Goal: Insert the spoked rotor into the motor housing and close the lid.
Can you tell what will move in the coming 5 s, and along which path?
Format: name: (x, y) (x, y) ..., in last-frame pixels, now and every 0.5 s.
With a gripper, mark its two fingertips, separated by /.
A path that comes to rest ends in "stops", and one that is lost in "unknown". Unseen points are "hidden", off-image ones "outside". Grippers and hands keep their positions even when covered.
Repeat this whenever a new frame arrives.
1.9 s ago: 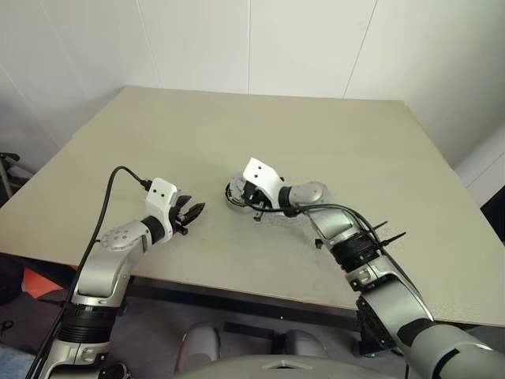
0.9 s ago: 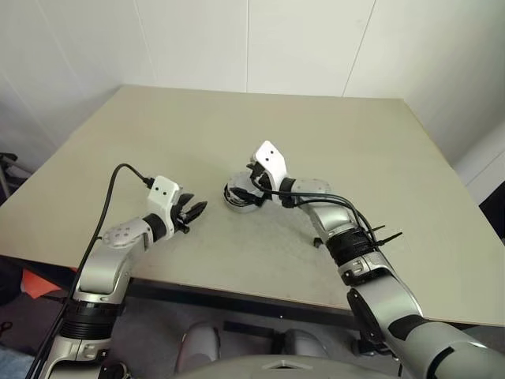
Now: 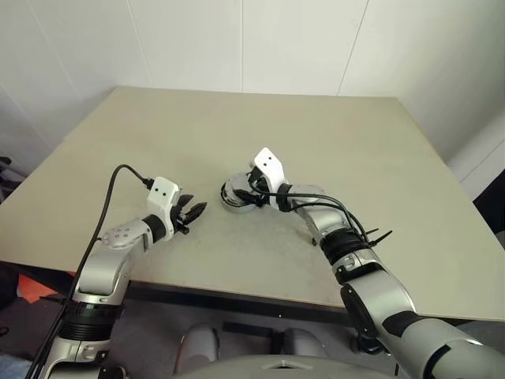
round silver motor lid: (242, 189) (240, 194) (240, 196) (242, 197) (245, 198) (243, 198) (243, 198) (243, 199) (244, 199) (247, 200) (249, 201)
round silver motor housing: (239, 195) (239, 198) (240, 199) (242, 200) (245, 201) (243, 201) (243, 201) (243, 202) (244, 202) (247, 204) (249, 205)
left gripper: (207, 202)/(194, 195) (207, 203)/(193, 196) (207, 203)/(193, 196) (207, 203)/(193, 197) (207, 203)/(193, 197) (211, 181)/(202, 180) (225, 178)/(218, 179) (228, 186)/(221, 186) (228, 191)/(221, 191) (230, 193)/(223, 193) (232, 196)/(225, 195)
right gripper: (233, 190)/(246, 174) (229, 197)/(242, 180) (230, 198)/(243, 181) (232, 200)/(244, 182) (234, 202)/(245, 182) (233, 202)/(244, 183) (233, 202)/(244, 183) (233, 202)/(244, 184) (231, 203)/(243, 182) (235, 196)/(250, 176) (255, 192)/(269, 184)

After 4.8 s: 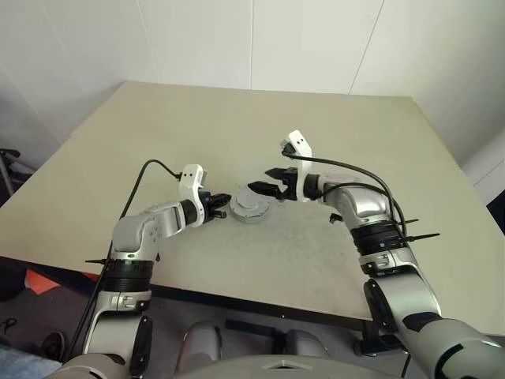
round silver motor lid: (249, 201) (249, 201) (248, 201) (244, 201) (241, 198) (239, 195) (242, 178) (242, 155) (235, 141) (232, 133) (230, 130)
round silver motor housing: (249, 205) (249, 205) (248, 205) (244, 205) (241, 203) (239, 200) (242, 182) (242, 160) (235, 147) (232, 138) (229, 136)
left gripper: (232, 196)/(225, 195) (232, 197)/(225, 196) (230, 197)/(223, 197) (226, 198)/(220, 197) (224, 198)/(218, 196) (224, 197)/(218, 196) (216, 185)/(210, 186) (208, 172)/(203, 176) (209, 172)/(204, 176) (202, 161)/(199, 168) (199, 154)/(198, 165)
right gripper: (247, 185)/(264, 172) (267, 203)/(275, 201) (258, 205)/(264, 206) (244, 202)/(252, 206) (238, 196)/(245, 204) (235, 191)/(241, 201) (239, 172)/(243, 184) (242, 148)/(243, 163) (237, 134)/(238, 151) (235, 125)/(236, 144) (235, 122)/(234, 144)

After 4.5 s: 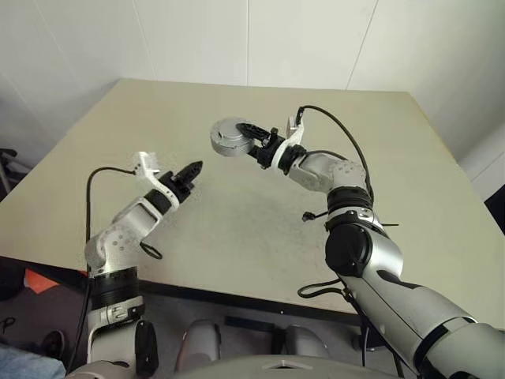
round silver motor lid: (232, 133) (230, 130) (228, 127) (230, 122) (233, 122) (232, 131) (231, 140) (226, 143) (225, 146) (225, 151) (223, 158)
round silver motor housing: (232, 138) (229, 136) (227, 134) (229, 128) (231, 128) (230, 136) (230, 144) (225, 148) (225, 151) (225, 156) (223, 162)
left gripper: (202, 161)/(199, 168) (199, 154)/(198, 165) (196, 148)/(197, 162) (195, 146)/(196, 163) (196, 145)/(197, 161) (193, 135)/(197, 152) (191, 124)/(197, 142) (200, 133)/(203, 151) (212, 130)/(212, 149) (221, 133)/(220, 152) (224, 141)/(221, 158)
right gripper: (235, 125)/(236, 144) (235, 122)/(234, 144) (235, 119)/(233, 144) (240, 112)/(235, 141) (242, 112)/(237, 140) (239, 121)/(236, 146) (236, 131)/(235, 153) (232, 135)/(231, 157) (231, 137)/(231, 158) (231, 141)/(231, 161) (228, 146)/(230, 165)

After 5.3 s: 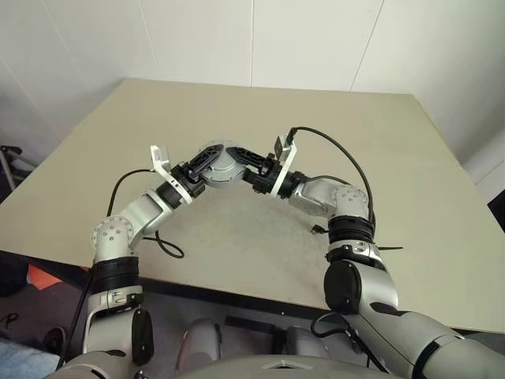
round silver motor lid: (221, 160) (219, 167) (171, 179) (157, 185) (158, 186) (159, 186) (150, 189) stops
round silver motor housing: (221, 165) (219, 171) (171, 184) (157, 189) (158, 190) (159, 190) (150, 193) stops
left gripper: (223, 145)/(220, 161) (220, 152)/(217, 168) (168, 166)/(170, 182) (152, 169)/(154, 187) (148, 160)/(143, 175) (150, 147)/(124, 150) (205, 189)/(181, 176) (208, 186)/(184, 172) (208, 189)/(182, 177) stops
right gripper: (226, 149)/(228, 168) (225, 147)/(229, 169) (231, 143)/(236, 163) (232, 143)/(239, 162) (233, 146)/(243, 157) (240, 149)/(258, 141) (294, 170)/(309, 152) (286, 167)/(304, 151) (289, 162)/(308, 149) (286, 164)/(306, 152) (283, 163)/(303, 152)

